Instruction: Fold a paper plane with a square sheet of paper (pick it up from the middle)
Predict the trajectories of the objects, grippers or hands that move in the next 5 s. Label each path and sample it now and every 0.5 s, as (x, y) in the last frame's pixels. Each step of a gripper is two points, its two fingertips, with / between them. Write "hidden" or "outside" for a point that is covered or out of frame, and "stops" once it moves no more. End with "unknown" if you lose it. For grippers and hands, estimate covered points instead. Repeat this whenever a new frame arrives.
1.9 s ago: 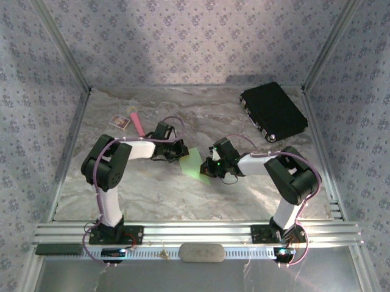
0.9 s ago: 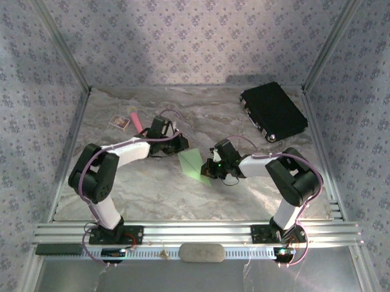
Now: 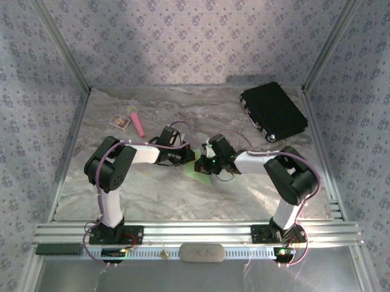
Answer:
green folded paper: (195, 165) (195, 165) (195, 165) (195, 165) (195, 165) (195, 165) (195, 165) (195, 165) (200, 162) (208, 155) (217, 151)
robot's left gripper: (195, 159)/(195, 159) (195, 160)/(195, 160) (196, 159)/(196, 159) (195, 159)/(196, 159) (195, 159)/(195, 159) (195, 159)/(196, 159) (195, 159)/(196, 158) (189, 150)/(194, 148) (174, 150)/(181, 148) (168, 152)/(174, 151) (165, 156)/(172, 154)
robot's right gripper: (194, 169)/(194, 169) (203, 180)/(203, 180) (216, 188)/(216, 188) (210, 182)/(216, 185) (208, 183)/(213, 186) (205, 176)/(210, 179) (207, 177)/(208, 178) (207, 177)/(207, 177) (211, 174)/(211, 174) (217, 170)/(217, 170) (226, 168)/(226, 168)

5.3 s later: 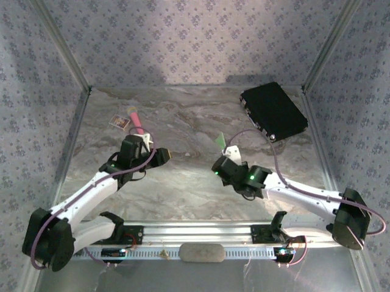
green folded paper: (222, 147) (218, 158) (202, 168) (202, 169) stops
robot's left gripper: (161, 156)/(169, 154) (144, 159)/(153, 155) (139, 163)/(149, 158) (149, 168)/(158, 165) (145, 168)/(161, 163) (141, 166)/(158, 160) (147, 170)/(162, 164) (149, 172)/(165, 165) (152, 173)/(166, 167) (175, 163)/(181, 162) (192, 162)/(193, 162)
robot's right gripper: (231, 168)/(231, 168) (223, 173)/(223, 173) (199, 180)/(205, 177) (205, 170)/(209, 170) (206, 170)/(207, 170) (204, 171)/(204, 171) (201, 172)/(201, 172) (201, 175)/(201, 175) (198, 177)/(198, 177) (210, 160)/(211, 161) (217, 171)/(222, 173)

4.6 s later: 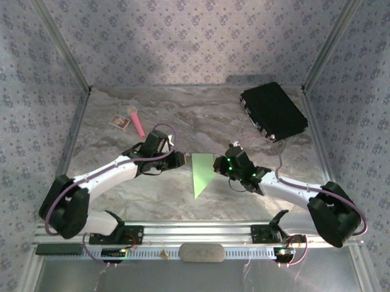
robot's left gripper: (179, 162)/(184, 161) (193, 163)/(195, 162) (196, 162)/(198, 161) (192, 169)/(193, 168) (192, 170)/(193, 169) (192, 170)/(192, 169) (192, 170)/(193, 169) (192, 170)/(193, 169) (192, 170)/(193, 170) (191, 170)/(194, 169) (190, 166)/(194, 165)
robot's right gripper: (215, 163)/(216, 163) (218, 172)/(223, 174) (217, 174)/(223, 176) (214, 174)/(220, 176) (212, 176)/(218, 178) (210, 172)/(215, 176) (209, 169)/(213, 172) (207, 167)/(211, 170) (206, 167)/(208, 169) (207, 167)/(207, 167) (207, 172)/(207, 172)

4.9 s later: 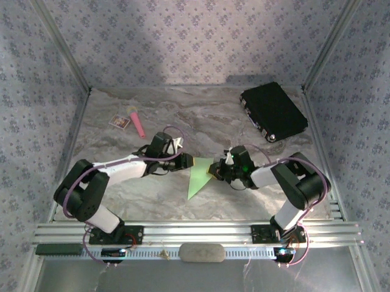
robot's left gripper: (190, 164)/(194, 163) (194, 172)/(196, 172) (194, 174)/(195, 174) (194, 174)/(196, 174) (189, 166)/(196, 165) (188, 173)/(197, 175) (190, 176)/(199, 179) (190, 178)/(199, 182) (192, 180)/(202, 187) (193, 182)/(203, 190) (193, 183)/(199, 188)

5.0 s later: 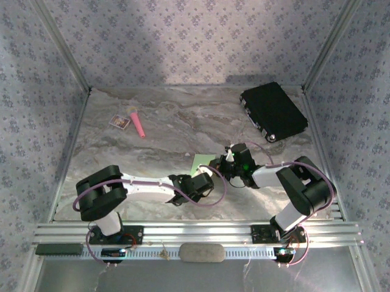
green folded paper: (201, 170) (201, 170) (201, 170) (201, 170) (201, 170) (203, 170) (204, 169) (205, 169) (206, 169) (207, 169) (209, 169)
robot's left gripper: (193, 182)/(199, 188) (194, 182)/(199, 186) (194, 183)/(198, 186) (193, 182)/(198, 187) (194, 184)/(196, 185) (196, 184)/(196, 184) (198, 183)/(198, 183) (200, 183)/(200, 183) (202, 184)/(202, 184) (205, 183)/(205, 183) (207, 182)/(207, 182)
robot's right gripper: (207, 167)/(207, 167) (207, 167)/(207, 167) (207, 167)/(207, 167) (207, 167)/(207, 167) (207, 167)/(207, 167) (208, 165)/(210, 166) (219, 158)/(222, 161) (221, 162)/(224, 165) (219, 163)/(221, 166) (214, 167)/(214, 168) (209, 166)/(209, 166)

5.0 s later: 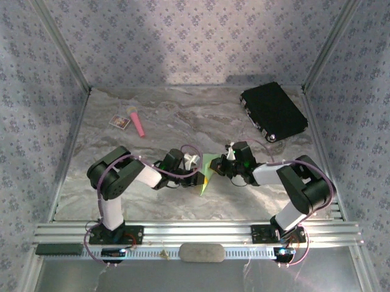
robot's left gripper: (207, 182)/(207, 182) (207, 181)/(207, 181) (206, 180)/(206, 180) (206, 180)/(206, 180) (206, 182)/(209, 181) (204, 183)/(206, 183) (204, 184)/(205, 184) (202, 189)/(202, 189) (199, 192)/(201, 192) (207, 178)/(208, 178) (211, 178)/(212, 178)

